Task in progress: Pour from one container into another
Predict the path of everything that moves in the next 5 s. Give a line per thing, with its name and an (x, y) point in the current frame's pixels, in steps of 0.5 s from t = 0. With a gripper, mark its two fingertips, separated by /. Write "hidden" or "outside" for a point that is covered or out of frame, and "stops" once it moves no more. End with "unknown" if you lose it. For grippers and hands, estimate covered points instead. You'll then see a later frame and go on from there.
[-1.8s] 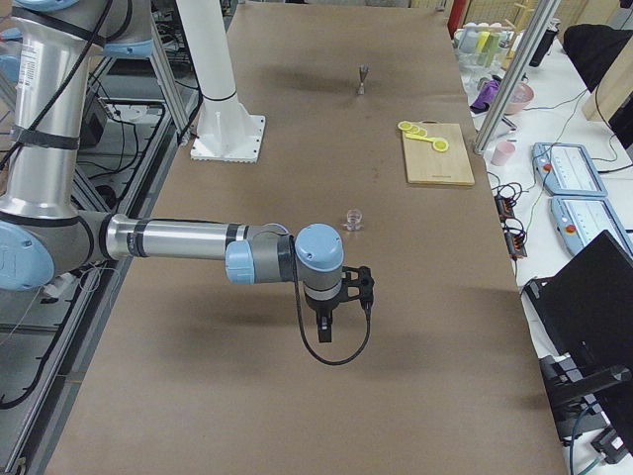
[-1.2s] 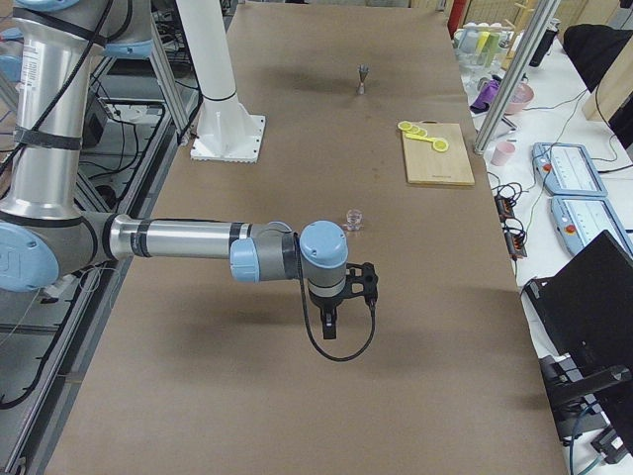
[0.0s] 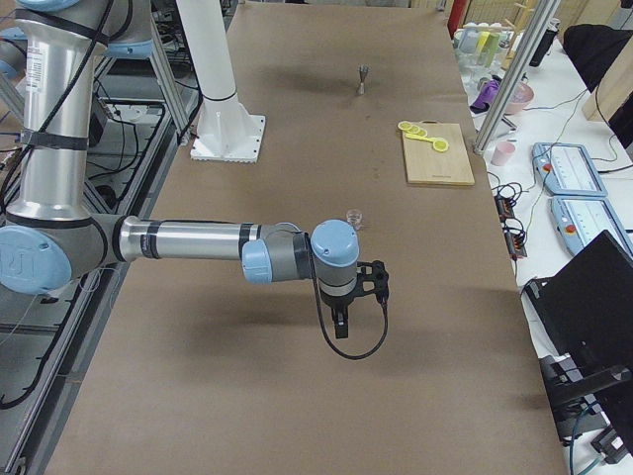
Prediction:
robot's left gripper: outside/(343, 1) outside/(350, 1) outside outside outside (389, 3)/(382, 11) (386, 26)/(380, 35) (379, 42)/(373, 52) (367, 51)/(365, 62) (360, 59)/(359, 69) (361, 64)/(362, 75)
robot's right gripper: (338, 297)/(342, 332) (337, 299)/(341, 333) (340, 298)/(344, 332) (347, 299)/(359, 331) (351, 285)/(366, 315) (347, 251)/(366, 277) (344, 222)/(366, 243) (341, 210)/(362, 228) (338, 217)/(357, 236) (337, 215)/(355, 234) (337, 213)/(354, 230)

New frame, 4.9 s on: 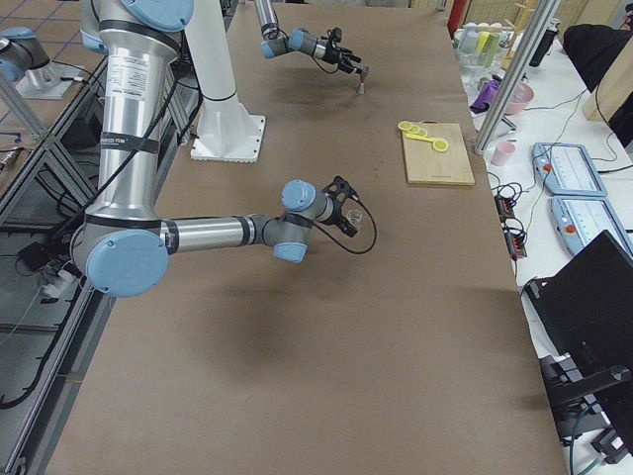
robot's left gripper: (361, 63)/(361, 74) (363, 71)/(364, 82) (364, 74)/(365, 85) (366, 77)/(366, 84) (365, 79)/(366, 84) (364, 81)/(365, 86) (364, 82)/(364, 86) (364, 82)/(364, 86) (364, 82)/(364, 85) (365, 81)/(365, 83) (366, 77)/(366, 79)
robot's right gripper: (337, 213)/(354, 231) (337, 212)/(354, 229) (340, 213)/(357, 230) (340, 211)/(357, 227) (340, 216)/(359, 232) (343, 213)/(362, 228) (346, 215)/(365, 230) stops

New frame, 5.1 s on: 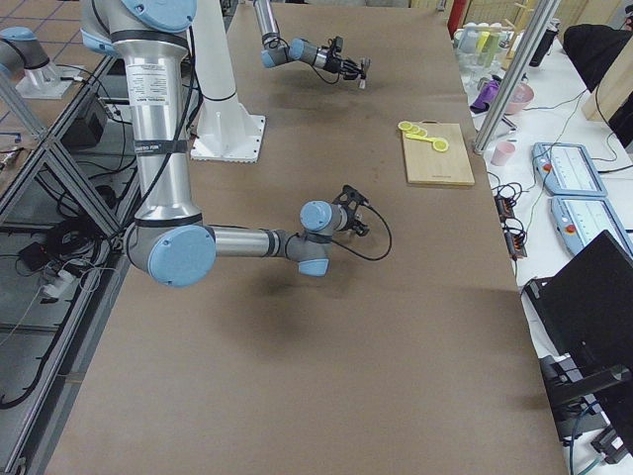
small clear glass cup: (356, 219) (355, 219) (357, 215) (358, 208) (360, 195) (358, 181) (357, 167) (354, 155) (349, 151) (344, 147) (345, 145)
steel jigger: (364, 73) (359, 79) (354, 86) (352, 95) (357, 105) hidden hidden hidden hidden (346, 146) (347, 146)
robot's left gripper: (366, 77)/(365, 79) (362, 82)/(361, 85) (358, 89)/(356, 92) (352, 100)/(349, 102) (360, 111)/(356, 113) (361, 126)/(357, 127) (363, 135)/(358, 136) (356, 145)/(351, 146) (353, 152)/(347, 153) stops
robot's right gripper: (350, 216)/(365, 228) (353, 217)/(363, 225) (353, 214)/(363, 222) (358, 202)/(368, 210) (358, 191)/(368, 199) (356, 186)/(367, 193) (355, 162)/(367, 168) (350, 151)/(363, 156) (341, 147)/(353, 152) stops

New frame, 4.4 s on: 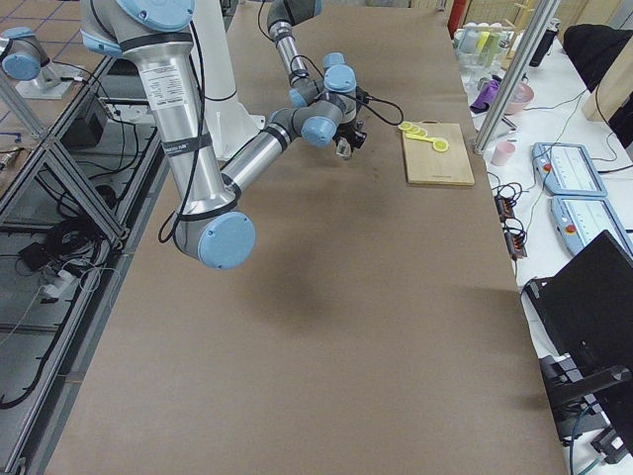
small clear glass cup: (344, 147) (345, 145) (345, 143) (345, 141) (346, 141) (347, 140) (349, 139) (350, 139) (351, 144) (351, 153) (350, 168)
robot's right gripper: (340, 147)/(352, 151) (341, 144)/(354, 148) (340, 143)/(353, 148) (339, 144)/(351, 149) (338, 142)/(351, 147) (340, 143)/(353, 147) (343, 144)/(356, 148) (346, 141)/(358, 144) (348, 141)/(361, 144) (348, 149)/(362, 151) (345, 167)/(358, 169)

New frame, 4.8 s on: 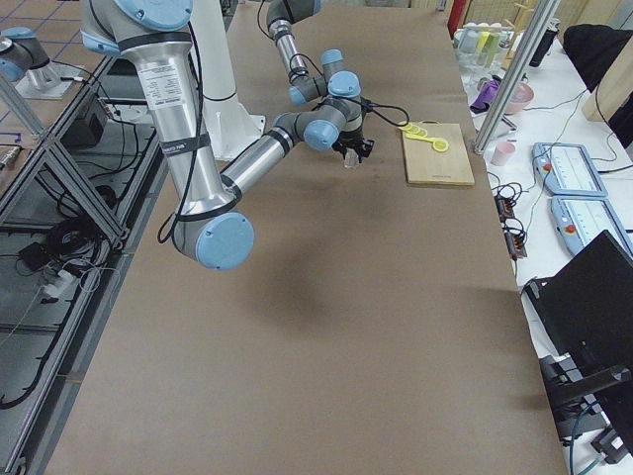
small clear glass cup: (351, 158) (349, 182) (346, 206) (344, 227) (342, 245) (341, 253) (342, 256) (342, 259) stops
steel jigger: hidden hidden (360, 107) (364, 98) (370, 80) (369, 71) (364, 68) (358, 66) (356, 66) stops
robot's left gripper: (354, 147)/(349, 148) (359, 136)/(354, 137) (362, 121)/(357, 123) (366, 101)/(361, 103) (372, 84)/(368, 86) (374, 66)/(371, 68) (369, 60)/(367, 63) (360, 65)/(359, 67) (357, 69)/(357, 71) stops
robot's right gripper: (347, 159)/(360, 162) (340, 177)/(354, 180) (339, 198)/(353, 202) (342, 225)/(355, 230) (338, 241)/(351, 247) (339, 249)/(351, 255) (338, 255)/(351, 261) stops

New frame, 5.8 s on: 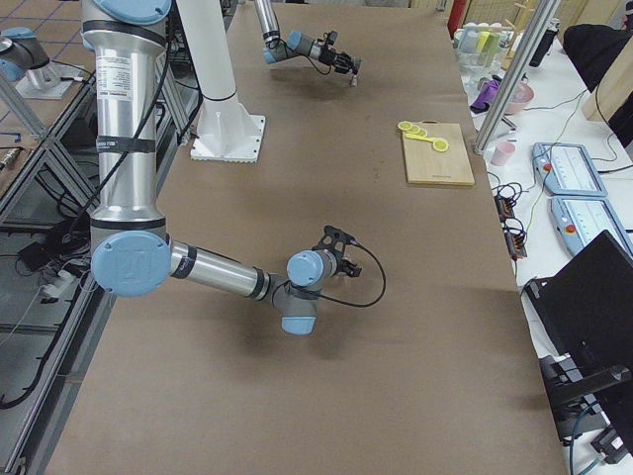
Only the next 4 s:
robot's left gripper: (359, 70)/(357, 75) (358, 67)/(355, 76) (358, 65)/(354, 75) (358, 62)/(355, 72) (361, 56)/(358, 67) (368, 53)/(363, 65) (375, 53)/(368, 67) (382, 56)/(375, 70) (397, 48)/(389, 63)
robot's right gripper: (331, 254)/(355, 266) (329, 258)/(353, 270) (322, 273)/(346, 289) (319, 297)/(340, 319) (319, 317)/(335, 345) (327, 317)/(335, 349) (328, 290)/(328, 322) (311, 285)/(309, 318) (281, 307)/(278, 343)

